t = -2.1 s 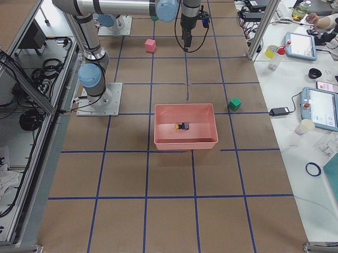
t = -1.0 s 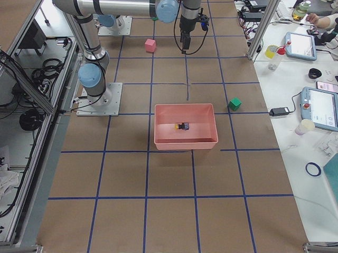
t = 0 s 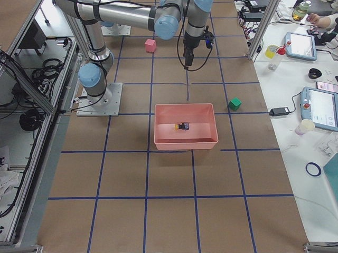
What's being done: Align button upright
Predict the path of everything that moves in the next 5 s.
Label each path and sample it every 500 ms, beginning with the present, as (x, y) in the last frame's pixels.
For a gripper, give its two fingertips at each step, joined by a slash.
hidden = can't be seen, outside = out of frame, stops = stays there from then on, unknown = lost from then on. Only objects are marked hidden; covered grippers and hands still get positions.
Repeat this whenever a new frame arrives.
black push button with yellow cap: (182, 126) (182, 126) (182, 126) (182, 126) (182, 127) (182, 127) (182, 127) (183, 127) (186, 119) (191, 98) (196, 77)
robot's right gripper: (185, 57)/(186, 69) (191, 85)/(193, 98) (190, 108)/(191, 121) (188, 115)/(188, 128) (187, 119)/(186, 132) (185, 121)/(185, 134) (184, 125)/(184, 132) (184, 125)/(184, 131) (188, 120)/(188, 126) (195, 104)/(195, 110) (202, 71)/(202, 76)

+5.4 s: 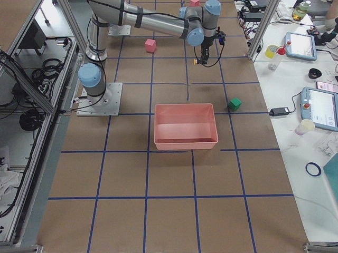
black push button with yellow cap: (200, 62) (200, 57) (200, 54) stops
robot's left gripper: outside outside outside outside outside outside outside outside/(187, 1) (190, 12)/(189, 19) (186, 27)/(185, 34) (185, 36)/(184, 43)
robot's right gripper: (203, 59)/(203, 63) (203, 54)/(204, 58) (203, 50)/(203, 54) (202, 50)/(202, 54) (200, 48)/(201, 54) (198, 41)/(200, 50) (198, 43)/(200, 53) (194, 45)/(196, 55) (192, 43)/(194, 53) (192, 38)/(193, 49) (189, 37)/(191, 47)

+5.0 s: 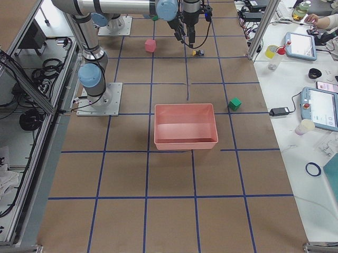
black push button with yellow cap: (199, 53) (199, 53) (199, 53) (199, 53) (199, 53) (199, 53) (199, 52) (199, 50) (201, 46) (202, 42) hidden
robot's left gripper: (185, 35)/(184, 42) (188, 41)/(188, 48) (191, 46)/(190, 53) (192, 49)/(192, 56) (194, 51)/(193, 57) (194, 50)/(194, 56) (194, 51)/(194, 56) (195, 51)/(195, 54) (196, 47)/(196, 50) (197, 39)/(197, 42) (187, 37)/(187, 40)

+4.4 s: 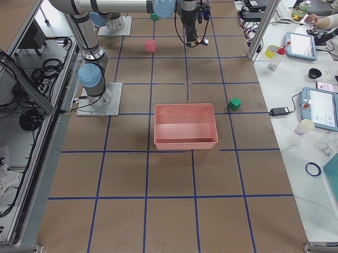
black push button with yellow cap: (202, 42) hidden hidden hidden (190, 50) (189, 50) stops
robot's left gripper: (198, 40)/(198, 44) (189, 37)/(189, 40) (185, 37)/(185, 40) (190, 40)/(190, 43) (189, 42)/(190, 45) (187, 45)/(189, 48) (187, 47)/(189, 49) (186, 46)/(188, 49) (187, 40)/(191, 46) (184, 23)/(187, 30) (179, 2)/(179, 9)

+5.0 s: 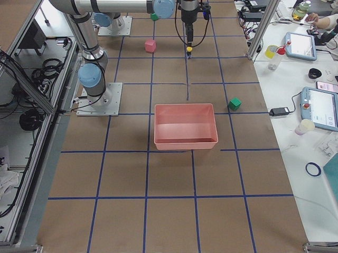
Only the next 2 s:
robot's left gripper: (179, 4)/(180, 10) outside/(182, 2) outside outside outside

